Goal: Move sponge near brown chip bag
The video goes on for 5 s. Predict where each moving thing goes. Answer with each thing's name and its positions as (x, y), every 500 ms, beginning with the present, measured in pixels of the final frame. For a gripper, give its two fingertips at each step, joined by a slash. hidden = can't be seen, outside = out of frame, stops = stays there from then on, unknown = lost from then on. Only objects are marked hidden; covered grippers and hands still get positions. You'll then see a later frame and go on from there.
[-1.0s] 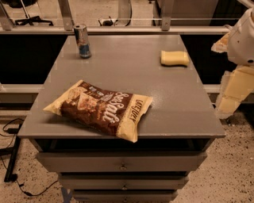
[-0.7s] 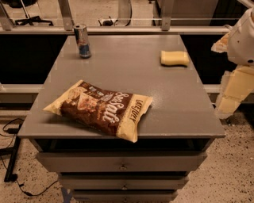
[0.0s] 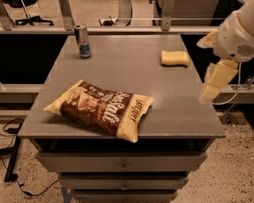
yellow sponge: (175, 58) (175, 58) (175, 58) (175, 58) (175, 57) (175, 56) (170, 57) (163, 60) (153, 73) (141, 85) (136, 87)
robot gripper: (203, 101)/(198, 44) (181, 83)/(185, 38) (172, 72)/(183, 36) (168, 64)/(183, 37) (169, 60)/(178, 42) (169, 56)/(173, 47) (165, 57)/(167, 50) (159, 60)/(159, 51) (150, 75)/(148, 63) (140, 89)/(136, 75) (137, 95)/(133, 69)

